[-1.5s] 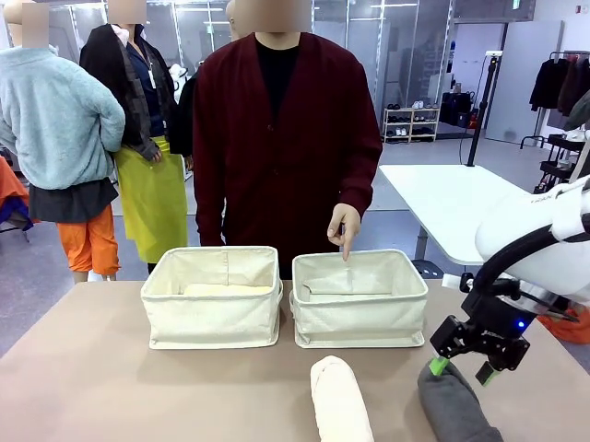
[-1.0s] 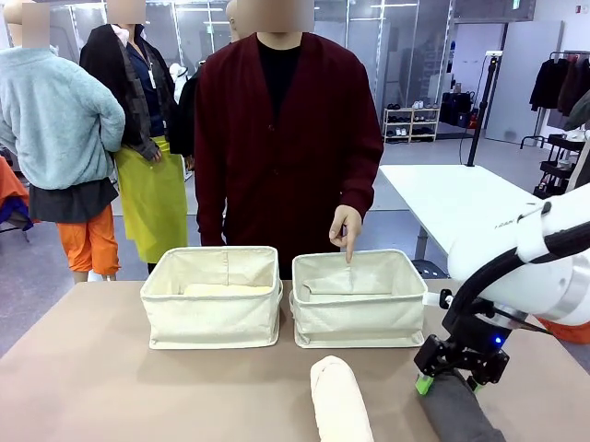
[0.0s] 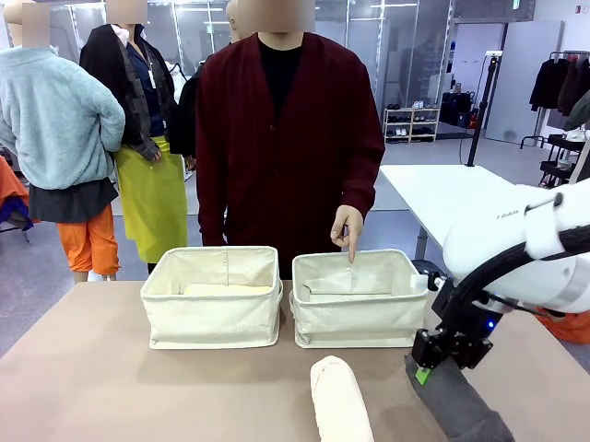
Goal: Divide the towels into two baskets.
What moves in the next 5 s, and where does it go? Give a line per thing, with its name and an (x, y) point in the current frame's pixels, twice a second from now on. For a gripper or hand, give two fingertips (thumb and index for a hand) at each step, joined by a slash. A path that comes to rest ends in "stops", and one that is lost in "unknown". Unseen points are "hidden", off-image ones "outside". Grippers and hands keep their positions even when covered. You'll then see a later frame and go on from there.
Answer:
dark gray rolled towel: (458, 403) (444, 391) (431, 379) (417, 367) (399, 300) (372, 257) (359, 262) (354, 278) (349, 295) (346, 305) (346, 305)
robot's right gripper: (439, 385)/(421, 383) (405, 363)/(391, 371) (374, 351)/(373, 368) (376, 354)/(374, 371) (362, 292)/(363, 307) (341, 257)/(342, 269) (332, 252)/(336, 278) (333, 251)/(336, 278) (334, 252)/(336, 280) (333, 252)/(335, 279) (347, 256)/(347, 282)

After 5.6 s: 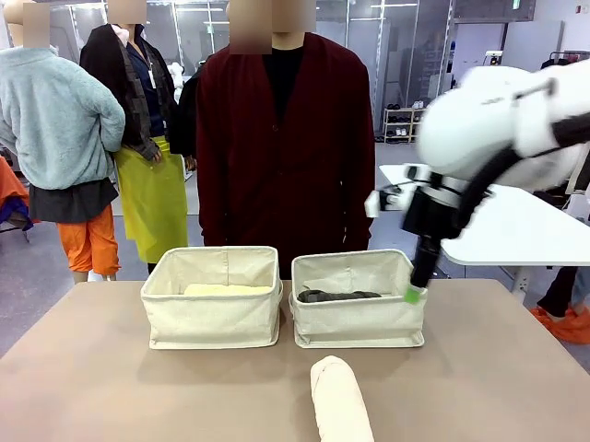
human hand: outside outside outside (363, 250)/(371, 267) (359, 244)/(369, 264) (354, 238)/(368, 260) (349, 232)/(366, 257) (342, 231)/(361, 257) (338, 231)/(357, 257) stops
robot's right gripper: (418, 282)/(411, 302) (506, 301)/(506, 298) outside outside outside outside (539, 335)/(519, 301) (439, 339)/(405, 311) (379, 400)/(338, 383) (362, 422)/(320, 406) (338, 422)/(328, 419)

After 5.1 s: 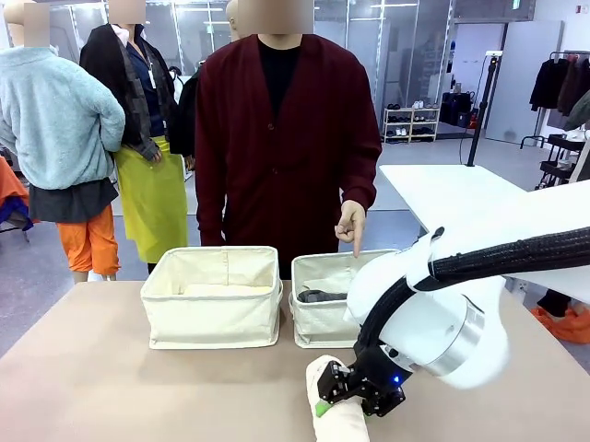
pale pink rolled towel: (337, 409) (340, 398) (381, 399) (422, 400) (424, 398) (404, 340) (379, 283) (368, 266) (364, 276) (364, 294) (363, 295)
human hand: (337, 231)/(356, 258) (338, 231)/(356, 258) (339, 232)/(357, 258) (340, 232)/(359, 259) (340, 233)/(359, 261) (340, 234)/(359, 261) (339, 235)/(357, 262) (339, 234)/(356, 261) (339, 242)/(353, 264) (340, 250)/(350, 268) outside
robot's right gripper: (349, 423)/(318, 413) (342, 404)/(325, 399) (374, 389)/(360, 395) (409, 398)/(411, 417) (413, 402)/(416, 422) (394, 337)/(398, 354) (369, 278)/(373, 291) (357, 250)/(360, 261) (356, 262)/(361, 282) (356, 255)/(361, 277) (356, 252)/(361, 277)

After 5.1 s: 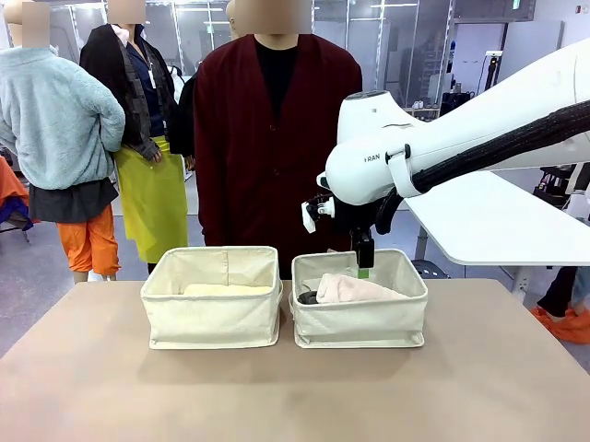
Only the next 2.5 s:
robot's right gripper: (356, 252)/(361, 276) (355, 252)/(361, 276) (378, 252)/(383, 274) (463, 278)/(469, 297) (559, 295)/(575, 287) outside

